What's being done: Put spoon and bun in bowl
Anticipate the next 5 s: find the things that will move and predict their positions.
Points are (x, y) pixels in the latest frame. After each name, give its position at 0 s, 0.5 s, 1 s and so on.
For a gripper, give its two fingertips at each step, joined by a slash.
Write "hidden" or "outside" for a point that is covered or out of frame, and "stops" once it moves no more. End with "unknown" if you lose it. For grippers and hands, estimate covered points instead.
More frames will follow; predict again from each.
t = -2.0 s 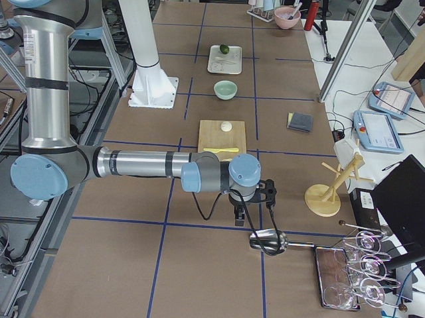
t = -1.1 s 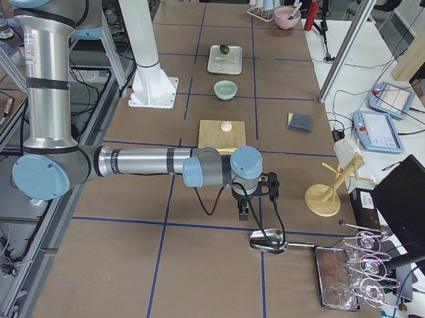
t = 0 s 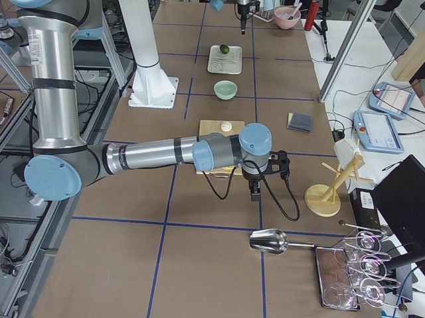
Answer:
robot's left gripper: (244, 28)/(243, 34) (237, 42)/(237, 49) (233, 54)/(233, 60) (233, 57)/(233, 63) (232, 58)/(232, 63) (231, 59)/(231, 64) (230, 60)/(230, 64) (230, 61)/(230, 63) (230, 56)/(230, 58) (236, 54)/(236, 55) (241, 63)/(242, 63)
robot's right gripper: (252, 173)/(254, 196) (252, 161)/(252, 183) (251, 154)/(250, 175) (250, 148)/(248, 168) (249, 147)/(247, 167) (249, 147)/(247, 167) (250, 146)/(248, 167) (250, 146)/(248, 166) (251, 141)/(250, 161) (255, 121)/(253, 138) (249, 108)/(247, 122)

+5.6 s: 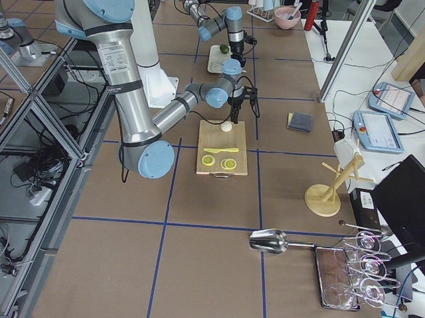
white round bun: (226, 126) (226, 126) (226, 126) (227, 125) (229, 122) (232, 118) (231, 106) (229, 93) (226, 85) stops
white spoon: hidden hidden hidden (235, 74) hidden hidden hidden (232, 87) stops
robot's left gripper: (239, 73)/(240, 74) (239, 74)/(240, 75) (239, 74)/(240, 75) (238, 75)/(240, 76) (238, 80)/(239, 81) (237, 82)/(238, 83) (234, 71)/(240, 76) (243, 49)/(246, 55) (251, 32)/(252, 40) (253, 26)/(253, 34) (255, 18)/(255, 27)
robot's right gripper: (238, 110)/(235, 123) (229, 115)/(227, 128) (227, 120)/(225, 131) (227, 123)/(226, 127) (229, 119)/(229, 121) (232, 116)/(232, 118) (234, 107)/(234, 108) (231, 91)/(231, 92) (227, 83)/(227, 84) (227, 79)/(226, 86) (227, 74)/(226, 87)

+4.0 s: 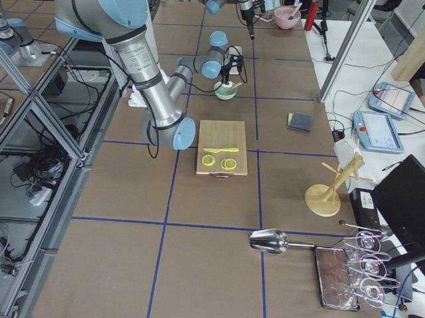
robot's left gripper: (251, 32)/(252, 40) (253, 26)/(253, 34) (255, 18)/(255, 27) (259, 6)/(256, 15) outside outside outside outside outside stops
robot's right gripper: (227, 83)/(227, 84) (227, 79)/(226, 86) (227, 74)/(226, 87) (231, 78)/(229, 91) (237, 95)/(238, 109) (243, 128)/(247, 143) (245, 169)/(252, 189) (244, 193)/(250, 215) (243, 197)/(249, 220) (242, 199)/(246, 222) (243, 200)/(245, 224)

